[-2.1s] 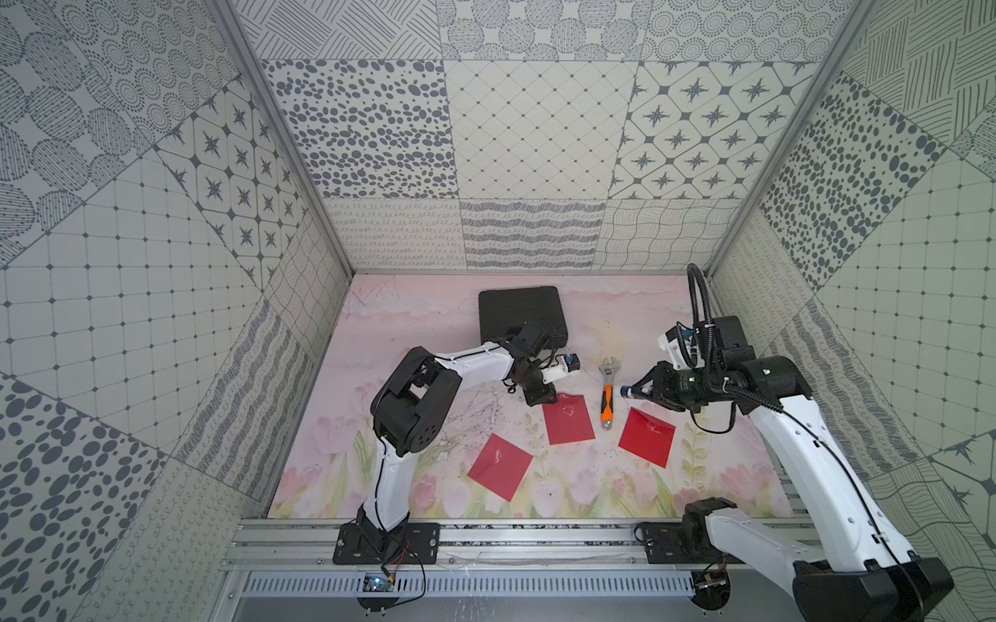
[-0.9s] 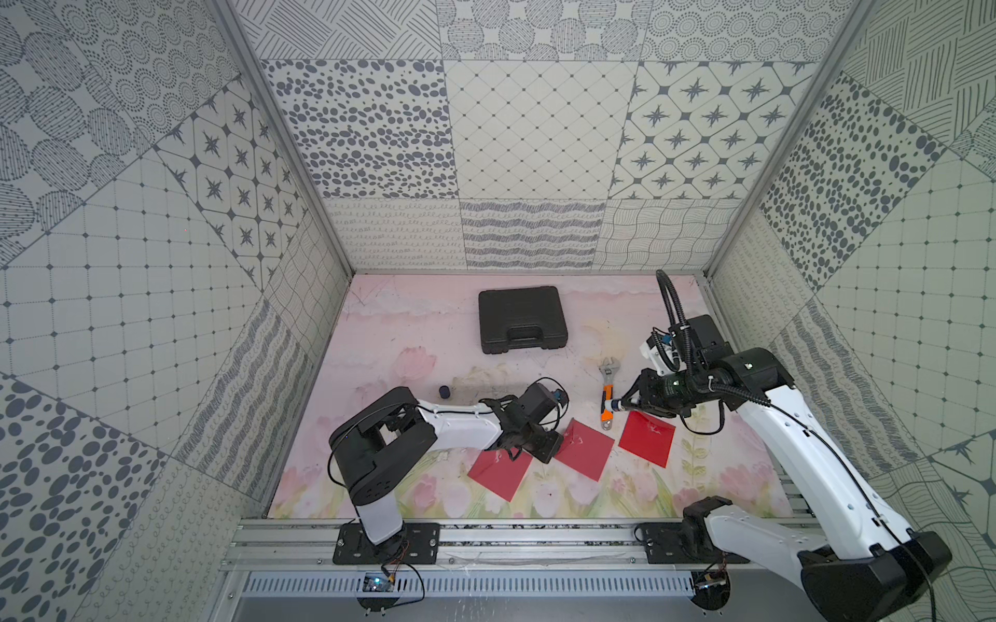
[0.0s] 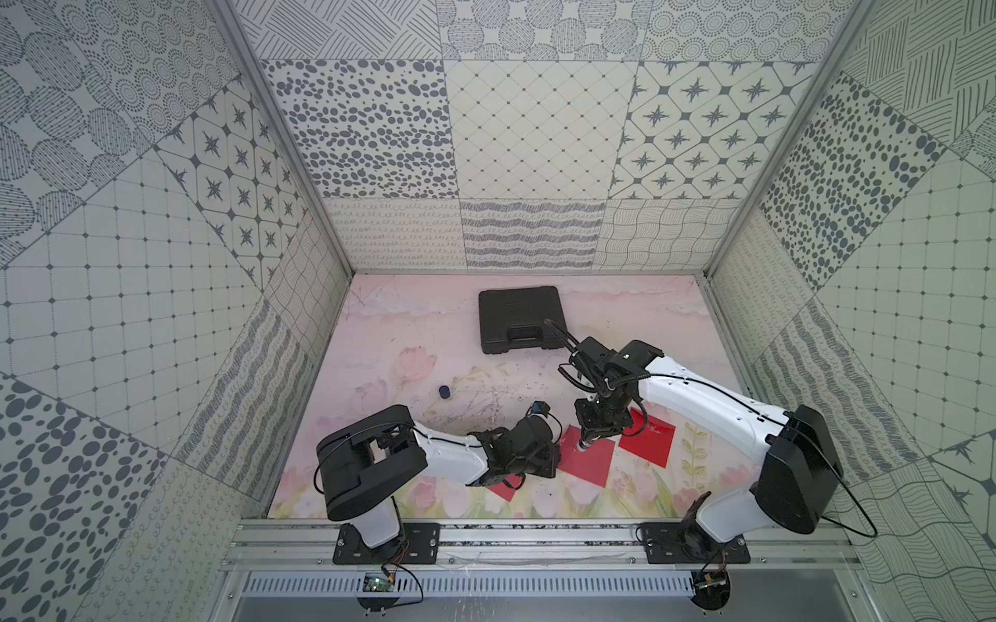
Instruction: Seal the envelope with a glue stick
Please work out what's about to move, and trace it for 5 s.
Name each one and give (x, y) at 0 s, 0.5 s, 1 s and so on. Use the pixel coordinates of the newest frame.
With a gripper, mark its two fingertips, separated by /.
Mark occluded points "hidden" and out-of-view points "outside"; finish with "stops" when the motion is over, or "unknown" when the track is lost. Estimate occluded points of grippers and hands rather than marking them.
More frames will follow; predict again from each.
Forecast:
glue stick: (587, 439) (582, 439) (583, 439) (584, 439) (586, 439) (589, 439) (590, 439) (589, 439) (588, 439) (596, 411) (599, 406)
robot's right gripper: (584, 438)/(594, 437) (579, 437)/(588, 436) (579, 439)/(589, 437) (579, 443)/(589, 441) (582, 440)/(592, 437) (579, 445)/(589, 443) (582, 446)/(592, 444) (586, 441)/(596, 438) (583, 442)/(592, 439) (591, 412)/(600, 413) (598, 406)/(606, 410)

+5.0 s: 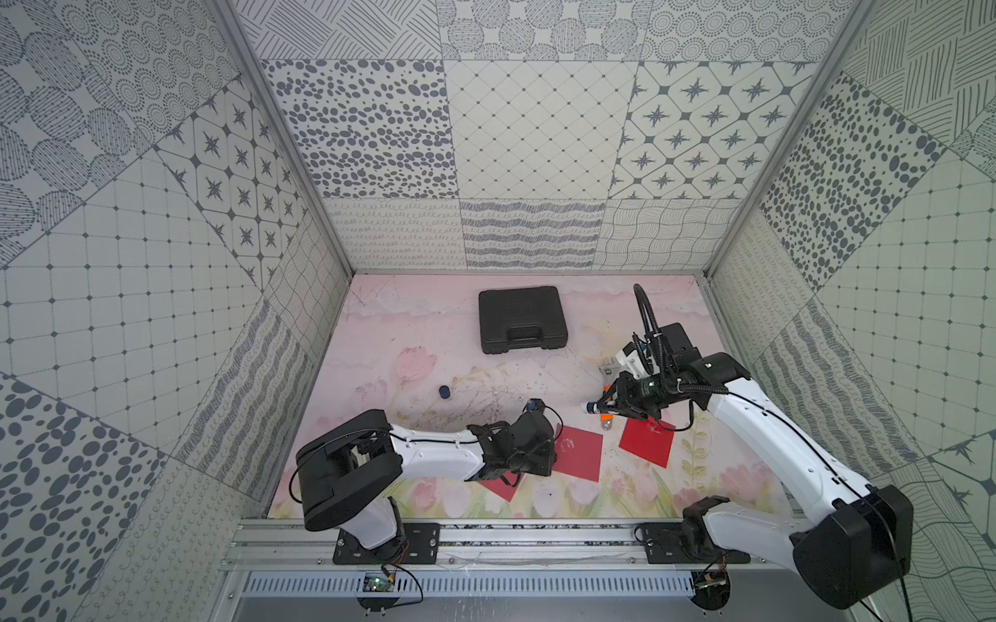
muted red envelope: (577, 453) (579, 453) (580, 453) (586, 453) (595, 455) (605, 457) (612, 457) (607, 456) (595, 455) stops
glue stick: (599, 406) (600, 407) (600, 408) (602, 409) (605, 408) (607, 408) (637, 398) (657, 392) stops
robot's left gripper: (546, 457)/(556, 459) (539, 449)/(550, 450) (552, 445)/(556, 445) (566, 448)/(568, 448) (572, 448)/(575, 448) (580, 454)/(583, 454) (594, 453)/(599, 455) (590, 454)/(595, 456) (567, 448)/(574, 453) stops
robot's right gripper: (598, 406)/(606, 410) (601, 403)/(608, 407) (603, 405)/(609, 409) (604, 406)/(611, 410) (607, 404)/(614, 408) (609, 405)/(616, 409) (632, 399)/(641, 402) (659, 393)/(669, 397) stops

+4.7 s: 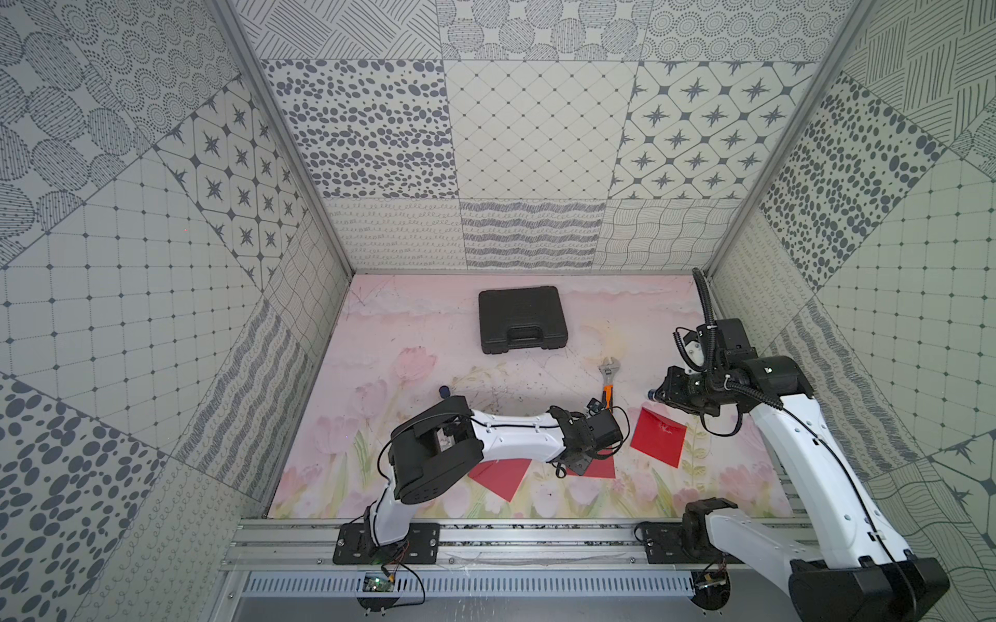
muted red envelope: (590, 454) (590, 454) (573, 462) (573, 462) (573, 462) (571, 461) (570, 461) (568, 460) (567, 460) (567, 459) (560, 443)
robot's left gripper: (561, 449)/(571, 457) (562, 448)/(572, 455) (547, 458)/(554, 463) (556, 463)/(560, 466) (555, 466)/(559, 468) (554, 461)/(557, 464) (556, 457)/(559, 460) (556, 459)/(557, 460) (556, 444)/(558, 445) (554, 450)/(555, 451) (546, 434)/(546, 434)

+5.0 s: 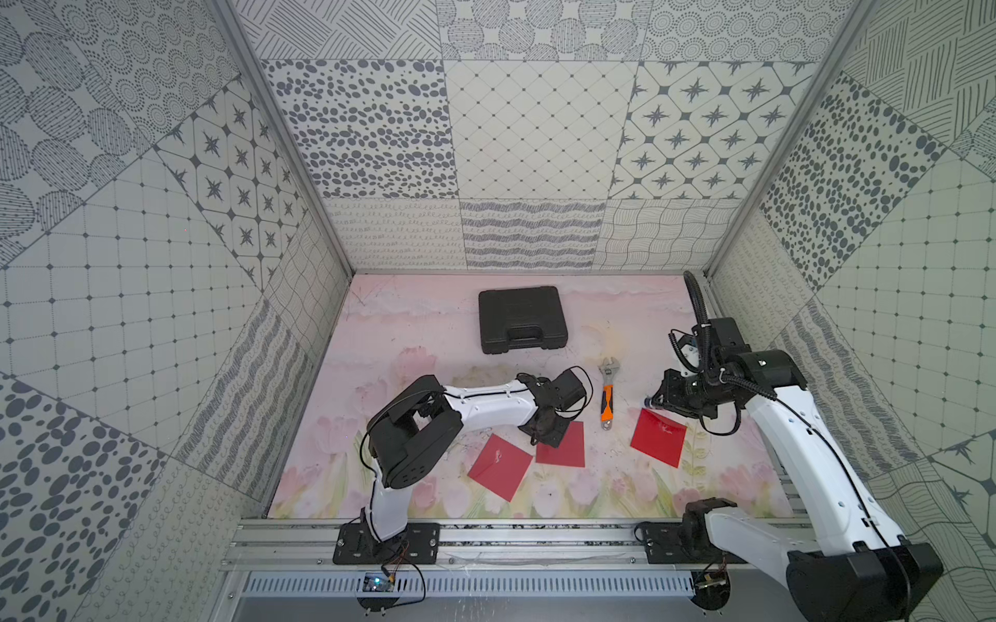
muted red envelope: (560, 443) (523, 395) (512, 395) stops
bright red envelope: (658, 437) (658, 437) (658, 437) (658, 437) (658, 437) (658, 437) (661, 434) (665, 429) (649, 435) (620, 450) (591, 465)
glue stick: (654, 400) (655, 398) (674, 381) (686, 373) (698, 364) (708, 358) (707, 358) (706, 358) (690, 363) (665, 371) (640, 379)
robot's left gripper: (546, 434)/(546, 434) (509, 392)/(510, 392) (531, 368)/(538, 373) (615, 379)/(619, 392) (658, 394)/(656, 408) (664, 414)/(659, 427) (662, 410)/(659, 418) (663, 407)/(663, 408) (654, 404)/(654, 404) (583, 447)/(583, 448) (557, 451)/(568, 455)
robot's right gripper: (654, 402)/(664, 405) (655, 399)/(665, 403) (673, 382)/(683, 386) (710, 362)/(720, 368) (711, 359)/(720, 365) (707, 357)/(716, 364) (706, 358)/(715, 364) (704, 358)/(713, 364) (700, 357)/(708, 363) (655, 366)/(664, 370) (637, 381)/(647, 384)

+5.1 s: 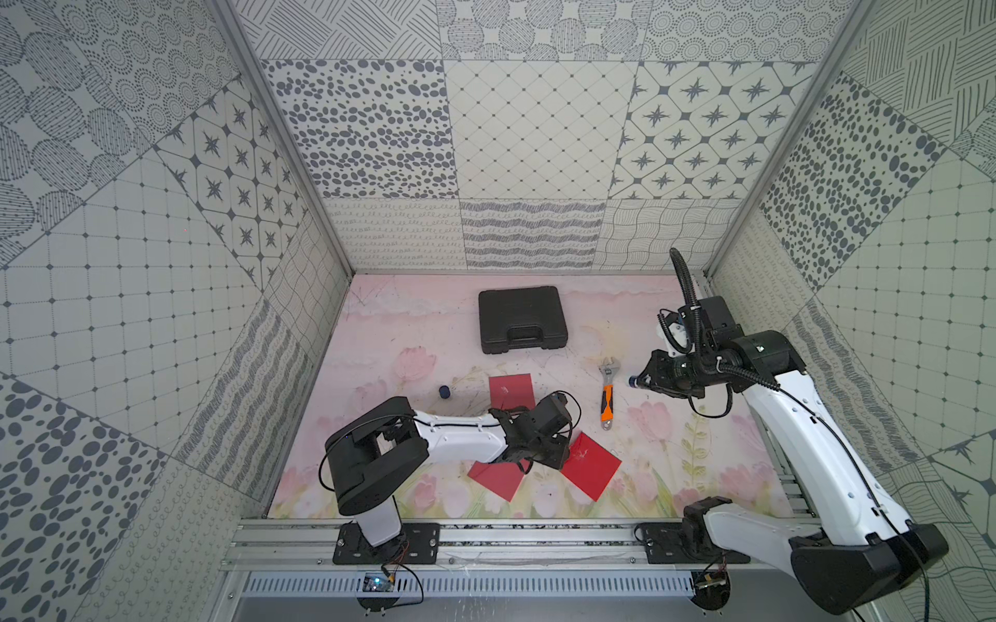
glue stick: (640, 379) (640, 383) (632, 393) (600, 427) (583, 440) (581, 444) stops
robot's right gripper: (638, 382)/(648, 385) (639, 383)/(649, 386) (632, 390)/(642, 392) (598, 433)/(608, 432) (577, 442)/(587, 441) (579, 447)/(588, 446) (581, 449)/(591, 447) stops

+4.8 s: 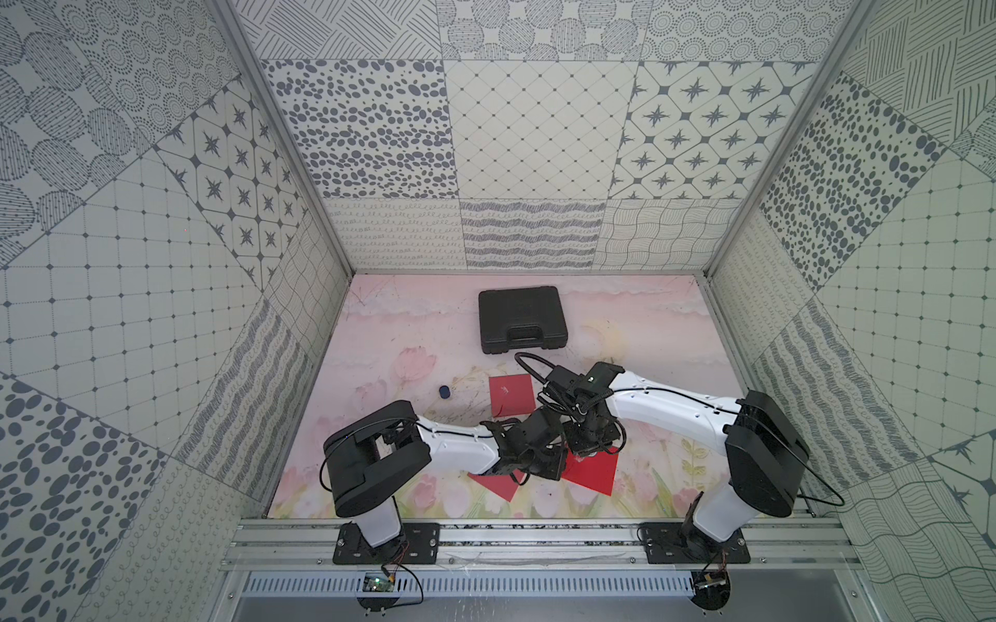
glue stick: (582, 449) (580, 448) (582, 439) (591, 415) (595, 406) (598, 408) (600, 410) (604, 412) (615, 412) (636, 407) (651, 404)
robot's left gripper: (564, 468)/(565, 468) (565, 468)/(565, 469) (565, 467)/(565, 467) (555, 467)/(555, 467) (546, 462)/(559, 466) (551, 451)/(557, 452) (559, 457)/(568, 459) (569, 457)/(575, 458) stops
robot's right gripper: (584, 452)/(593, 449) (580, 458)/(590, 455) (582, 444)/(592, 442) (592, 407)/(600, 411) (596, 407)/(603, 411) (598, 410)/(606, 413) (601, 411)/(609, 414) (603, 414)/(611, 417) (610, 417)/(619, 420) (646, 403)/(655, 408) (650, 407)/(660, 411)

